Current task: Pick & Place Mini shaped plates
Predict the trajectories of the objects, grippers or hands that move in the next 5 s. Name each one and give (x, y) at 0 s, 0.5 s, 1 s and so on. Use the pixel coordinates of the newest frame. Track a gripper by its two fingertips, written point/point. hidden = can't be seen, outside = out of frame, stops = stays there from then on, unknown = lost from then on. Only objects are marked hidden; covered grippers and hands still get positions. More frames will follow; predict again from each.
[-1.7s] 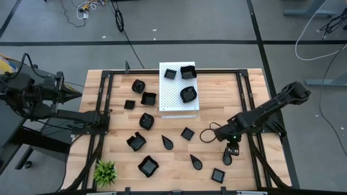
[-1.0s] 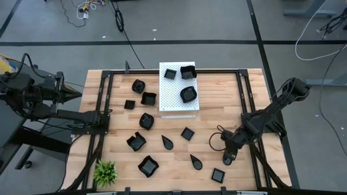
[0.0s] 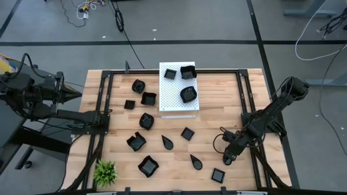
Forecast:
black teardrop-shaped mini plate: (227, 157) (227, 157) (227, 158) (227, 159) (224, 160) (207, 154) (192, 137) (182, 122) (172, 110) (167, 102) (167, 96)
robot's right gripper: (227, 154)/(229, 150) (226, 155)/(228, 151) (226, 156)/(227, 154) (227, 156)/(227, 156) (223, 158)/(223, 158) (206, 150)/(206, 150) (192, 134)/(192, 134) (183, 112)/(183, 112) (174, 100)/(174, 100) (165, 95)/(165, 95) (169, 91)/(170, 91)

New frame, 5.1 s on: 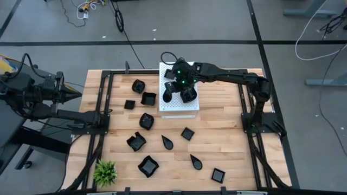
robot's right gripper: (170, 91)/(170, 91) (170, 92)/(170, 92) (172, 92)/(172, 92) (172, 92)/(172, 92) (172, 92)/(172, 92) (172, 92)/(172, 92) (172, 92)/(172, 91) (172, 91)/(173, 91) (171, 90)/(174, 89) (171, 98)/(173, 96) (180, 110)/(181, 107)

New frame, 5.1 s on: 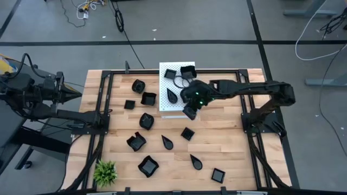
robot's right gripper: (183, 112)/(184, 109) (196, 117)/(197, 114) (201, 120)/(203, 118) (200, 129)/(202, 127) (199, 138)/(201, 136) (200, 147)/(201, 144) (209, 153)/(208, 149) (213, 154)/(212, 150) (216, 166)/(216, 160) (220, 176)/(221, 169) (219, 176)/(220, 170)

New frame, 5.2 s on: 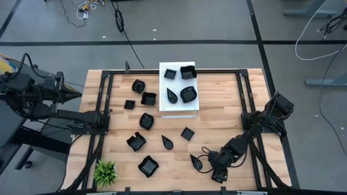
robot's right gripper: (219, 176)/(220, 170) (220, 175)/(221, 172) (220, 177)/(220, 177) (218, 177)/(218, 175) (215, 176)/(215, 170) (215, 178)/(215, 171) (215, 178)/(216, 171) (215, 178)/(216, 171) (216, 176)/(216, 172) (216, 176)/(216, 175) (216, 177)/(216, 176)

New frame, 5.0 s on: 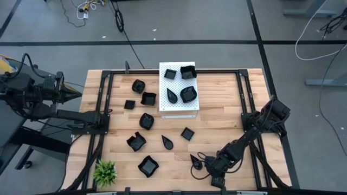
black square mini plate: (217, 181) (216, 180) (212, 175) (207, 170) (198, 161) (186, 143) (172, 113) (169, 93) (167, 76) (167, 74) (170, 72)
robot's right gripper: (216, 177)/(216, 176) (215, 175)/(215, 175) (212, 173)/(212, 173) (209, 168)/(209, 168) (201, 156)/(201, 156) (188, 140)/(188, 140) (175, 105)/(175, 105) (175, 82)/(175, 82) (174, 75)/(174, 75) (173, 72)/(173, 72) (175, 72)/(175, 72)

